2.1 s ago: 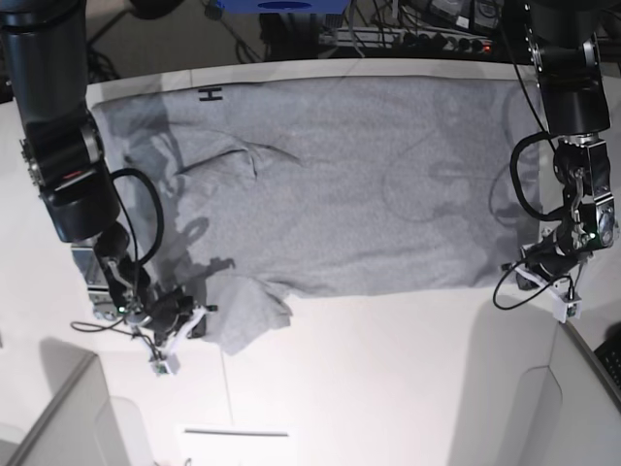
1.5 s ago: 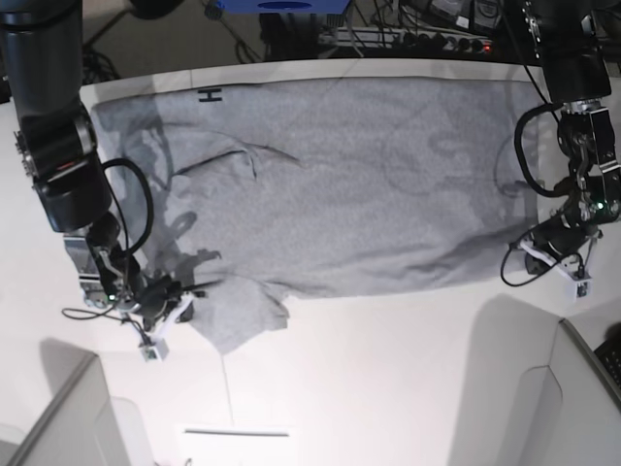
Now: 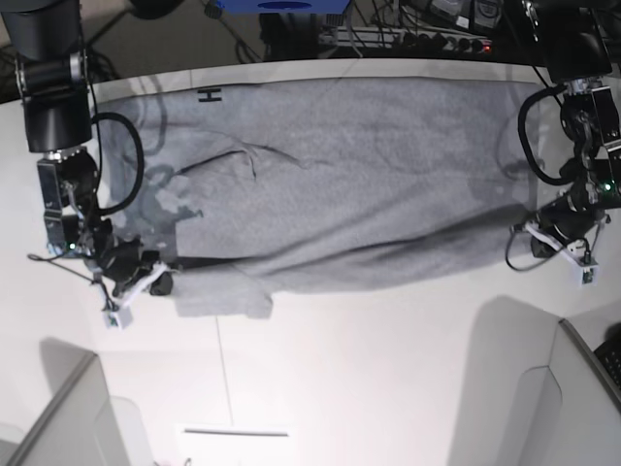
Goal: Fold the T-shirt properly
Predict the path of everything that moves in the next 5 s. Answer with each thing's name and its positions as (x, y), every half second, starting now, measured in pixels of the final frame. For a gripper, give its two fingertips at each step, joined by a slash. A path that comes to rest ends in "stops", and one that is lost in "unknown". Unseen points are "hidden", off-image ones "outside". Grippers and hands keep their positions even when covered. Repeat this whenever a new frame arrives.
grey T-shirt with black lettering: (314, 187) (312, 178) (312, 172) (310, 166) (309, 161) (309, 157) (309, 152) (310, 148) (310, 146) stops
robot's left gripper: (534, 252)/(532, 252) (530, 240)/(528, 240) (541, 238)/(539, 238) (554, 219)/(552, 219) (548, 201)/(546, 200) (547, 200)/(545, 199) (546, 191)/(544, 191) (553, 183)/(550, 183) (548, 168)/(546, 168) (549, 166)/(547, 166) (554, 169)/(551, 169)
robot's right gripper: (164, 296)/(163, 296) (148, 279)/(147, 279) (149, 272)/(148, 272) (156, 265)/(156, 265) (143, 252)/(142, 252) (147, 248)/(146, 248) (133, 232)/(132, 231) (130, 217)/(129, 217) (120, 203)/(119, 203) (130, 178)/(129, 178) (139, 161)/(138, 161)

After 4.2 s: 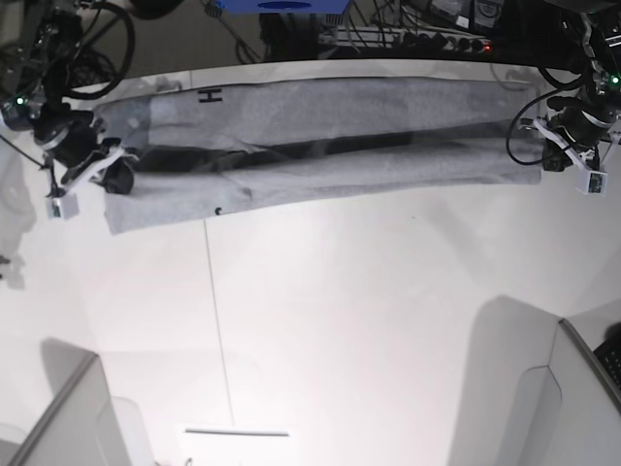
grey T-shirt with black lettering: (310, 144) (311, 143) (312, 143) (313, 142) (314, 142) (314, 142) (318, 150) (322, 186) (322, 205) stops
robot's left gripper: (549, 167)/(547, 166) (553, 169)/(551, 169) (553, 169)/(551, 168) (551, 159)/(548, 159) (559, 152)/(540, 150) (547, 157)/(516, 154) (511, 143)/(511, 143) (514, 192)/(514, 192) (531, 225)/(531, 225) (576, 182)/(575, 182) (578, 163)/(544, 177)
robot's right gripper: (125, 195)/(124, 195) (132, 174)/(131, 174) (140, 151)/(139, 151) (138, 147)/(137, 147) (146, 148)/(129, 144) (136, 171)/(121, 167) (144, 172)/(144, 172) (150, 218)/(150, 218) (148, 246)/(148, 246) (163, 226)/(163, 226) (165, 216)/(165, 216)

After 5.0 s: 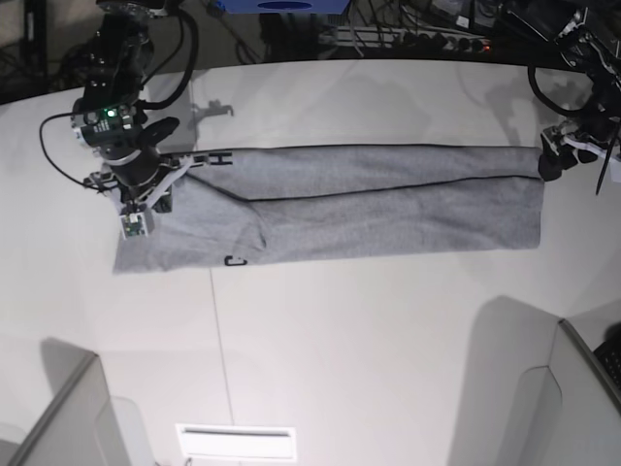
grey T-shirt with black lettering: (322, 205) (322, 205) (322, 205) (324, 205) (347, 199) (351, 197) (338, 198) (325, 199) (313, 200) (304, 200) (300, 200)
robot's left gripper: (578, 163)/(544, 177) (542, 186)/(518, 195) (538, 191)/(522, 198) (533, 188)/(531, 189) (556, 183)/(553, 183) (548, 188)/(544, 188) (505, 197)/(501, 195) (453, 201)/(449, 200) (417, 212)/(413, 210) (385, 201)/(381, 199) (361, 202)/(357, 199)
robot's right gripper: (165, 216)/(165, 216) (166, 213)/(166, 213) (165, 213)/(165, 213) (164, 211)/(164, 211) (144, 213)/(144, 213) stops

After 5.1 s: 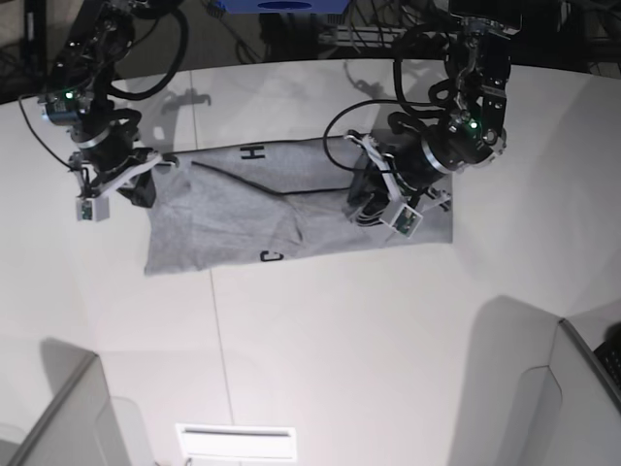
robot's left gripper: (355, 203)/(352, 200) (354, 206)/(351, 204) (364, 200)/(345, 188) (322, 225)/(287, 201) (384, 239)/(362, 229) (532, 158)/(532, 158) (534, 154)/(533, 154) (498, 170)/(498, 170) (480, 178)/(480, 178) (478, 182)/(478, 182) (432, 199)/(431, 199)
robot's right gripper: (144, 210)/(144, 210) (145, 209)/(145, 209) (145, 209)/(145, 209) (145, 209)/(145, 209) (151, 222)/(150, 222) (170, 245)/(138, 236) (158, 246)/(135, 231) (184, 231)/(159, 220) (201, 226)/(175, 219) (187, 213)/(185, 212) (185, 216)/(182, 216)

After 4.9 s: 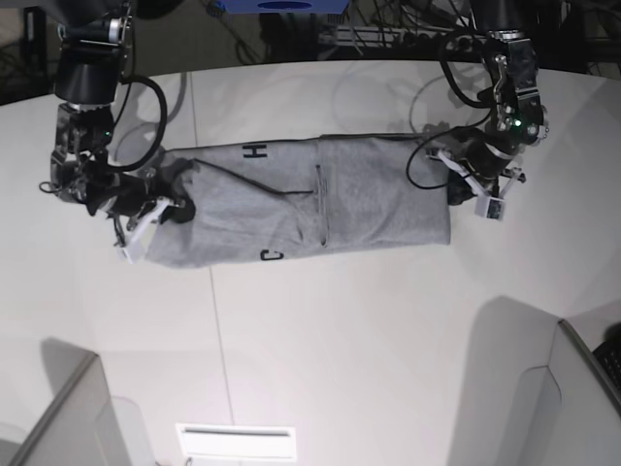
grey T-shirt with black lettering: (301, 198) (295, 197) (322, 197) (343, 200) (356, 199) (369, 197) (371, 196) stops
robot's left gripper: (443, 196)/(443, 196) (425, 205)/(424, 205) (427, 199)/(426, 199) (437, 193)/(437, 193) (437, 184)/(437, 184) (446, 173)/(446, 173) (480, 162)/(480, 161) (502, 148)/(502, 148) (503, 148)/(502, 148) (503, 147)/(503, 147) (514, 143)/(514, 143)
robot's right gripper: (186, 217)/(184, 216) (198, 228)/(195, 228) (256, 240)/(252, 240) (320, 232)/(316, 232) (374, 222)/(371, 223) (404, 213)/(400, 213) (424, 210)/(421, 211) (424, 223)/(421, 224) (428, 210)/(425, 211) (434, 213)/(419, 217) (441, 210)/(413, 218)

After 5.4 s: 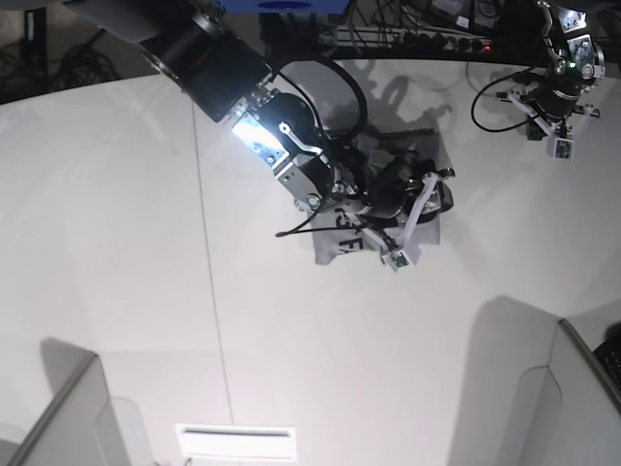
grey T-shirt with black lettering: (375, 193) (375, 192) (375, 192) (375, 192) (375, 192) (381, 190) (384, 188) stops
robot's left gripper: (529, 137)/(529, 137) (529, 138)/(529, 138) (529, 140)/(528, 140) (551, 139)/(551, 139) (551, 138)/(551, 138) (584, 135)/(584, 135) (582, 135)/(582, 135) (582, 135)/(581, 135) (552, 155)/(552, 155) (459, 197)/(448, 196) (457, 141)/(457, 141)
robot's right gripper: (446, 211)/(419, 219) (478, 180)/(453, 196) (451, 219)/(440, 228) (361, 238)/(360, 238) (399, 178)/(399, 178) (460, 128)/(460, 128) (441, 190)/(441, 190) (465, 124)/(465, 124) (457, 176)/(456, 176) (389, 226)/(389, 226) (356, 233)/(355, 233)

